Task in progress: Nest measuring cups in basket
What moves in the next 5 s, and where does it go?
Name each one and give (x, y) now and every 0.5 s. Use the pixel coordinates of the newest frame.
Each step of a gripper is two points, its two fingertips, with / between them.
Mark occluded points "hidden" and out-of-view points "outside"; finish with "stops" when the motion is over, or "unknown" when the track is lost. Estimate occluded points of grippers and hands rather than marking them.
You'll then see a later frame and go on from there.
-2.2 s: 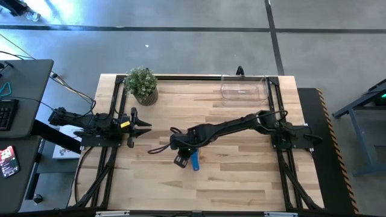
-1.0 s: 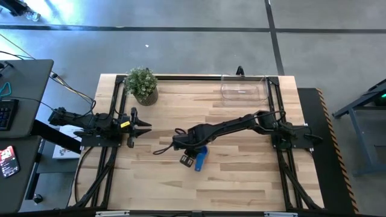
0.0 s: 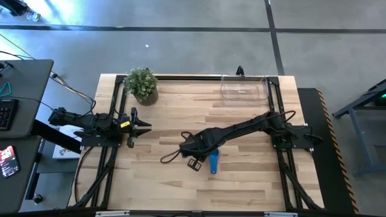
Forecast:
robot's right gripper: (200, 156)/(201, 153) (200, 150)/(203, 148) (209, 161)/(213, 160) (208, 165)/(219, 164) (205, 166)/(220, 165) (206, 163)/(220, 162) (206, 163)/(220, 163) (207, 162)/(220, 162) (208, 162)/(216, 163) stops

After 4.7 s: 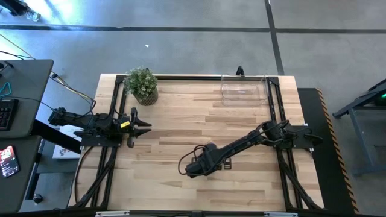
robot's right gripper: (209, 164)/(214, 164) (210, 165)/(214, 165) (206, 163)/(215, 163) (209, 162)/(215, 161) (208, 162)/(213, 161) (207, 162)/(213, 161) (208, 160)/(214, 160) (207, 158)/(212, 158) (209, 152)/(214, 152) (217, 132)/(222, 131) (236, 107)/(241, 106)

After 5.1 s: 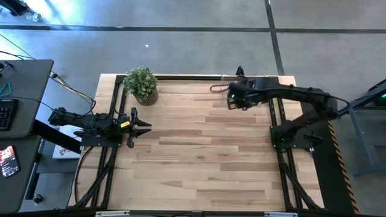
robot's right gripper: (240, 103)/(245, 103) (245, 90)/(249, 88) (242, 94)/(246, 92) (242, 96)/(246, 93) (241, 96)/(247, 91) (230, 87)/(237, 83) (214, 100)/(218, 93) (227, 115)/(228, 107) (240, 121)/(239, 113) (241, 125)/(241, 116) (241, 125)/(241, 116)

